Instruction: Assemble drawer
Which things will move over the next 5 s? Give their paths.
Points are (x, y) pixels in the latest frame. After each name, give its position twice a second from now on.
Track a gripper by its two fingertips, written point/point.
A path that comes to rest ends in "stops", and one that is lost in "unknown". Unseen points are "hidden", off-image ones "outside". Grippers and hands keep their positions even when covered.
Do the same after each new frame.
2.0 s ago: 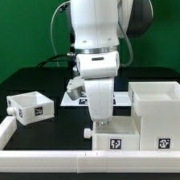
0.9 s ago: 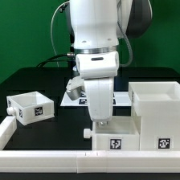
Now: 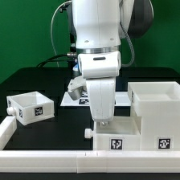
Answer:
gripper: (103, 126)/(103, 125) (103, 125)/(103, 125) (103, 125)/(103, 124) (102, 124)/(102, 124) (100, 123)/(100, 122) (102, 124)/(102, 123) (103, 124)/(103, 124) (100, 125)/(100, 124) (100, 124)/(100, 123) (104, 121)/(104, 120) (106, 125)/(106, 124)

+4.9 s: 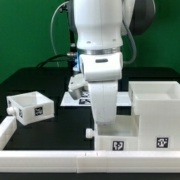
white drawer with knob: (117, 137) (122, 138) (123, 137) (123, 137) (123, 138) (123, 138) (123, 138) (142, 138) (150, 138) (152, 138) (152, 138)
gripper: (104, 124)/(104, 124) (109, 127)/(109, 126) (114, 125)/(114, 124) (112, 126)/(112, 117) (89, 119)/(91, 106) (64, 138)/(68, 123) (89, 135)/(92, 119) (115, 134)/(117, 119) (124, 134)/(128, 119) (99, 128)/(105, 114) (89, 123)/(97, 109)

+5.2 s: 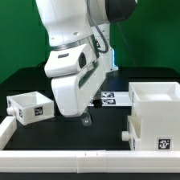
white drawer with knob: (30, 108) (30, 108) (30, 108) (30, 108) (30, 108) (30, 108) (30, 108) (30, 108) (42, 105) (60, 98) (73, 95)
gripper: (88, 123)/(96, 109) (70, 100)/(78, 90) (69, 100)/(77, 91) (47, 92)/(48, 86) (43, 93)/(41, 87) (23, 92)/(19, 87) (27, 106)/(18, 100) (29, 108)/(22, 103) (26, 105)/(24, 105) (50, 98)/(50, 97) (73, 91)/(73, 91)

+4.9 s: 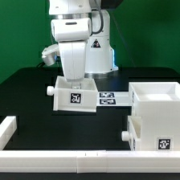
white drawer with knob: (75, 94) (67, 99) (89, 108) (97, 108) (98, 113) (97, 115) (97, 116) (97, 117) (104, 118) (112, 120) (121, 119)
gripper: (75, 90)/(75, 90) (66, 94)/(66, 94) (84, 99)/(84, 99) (98, 98)/(98, 98) (98, 102)/(98, 101) (103, 107)/(103, 106) (100, 108)/(100, 108) (93, 111)/(93, 110) (109, 112)/(109, 111) (110, 112)/(110, 112) (120, 112)/(119, 111)

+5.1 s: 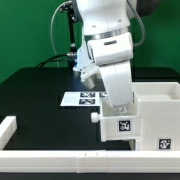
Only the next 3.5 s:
white drawer with knob: (123, 119) (123, 119) (123, 119) (124, 118) (126, 118) (135, 118) (144, 118) (152, 118)
gripper: (121, 112)/(121, 111) (123, 111)/(123, 111) (119, 104)/(118, 96) (92, 94)/(94, 83) (84, 111)/(87, 98) (100, 121)/(102, 107) (124, 116)/(124, 102) (121, 116)/(122, 103)

